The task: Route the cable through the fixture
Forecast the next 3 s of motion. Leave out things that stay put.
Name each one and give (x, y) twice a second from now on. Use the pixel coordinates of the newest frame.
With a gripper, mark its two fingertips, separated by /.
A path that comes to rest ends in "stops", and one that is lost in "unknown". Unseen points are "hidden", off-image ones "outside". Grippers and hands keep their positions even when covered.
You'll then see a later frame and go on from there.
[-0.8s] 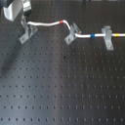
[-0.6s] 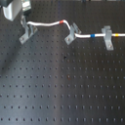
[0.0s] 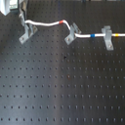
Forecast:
robot gripper: (23, 25)/(26, 24) (25, 26)/(27, 24) (27, 26)/(29, 25) (27, 26)/(29, 25) (26, 25)/(29, 25) (26, 25)/(28, 25) (25, 25)/(28, 25)

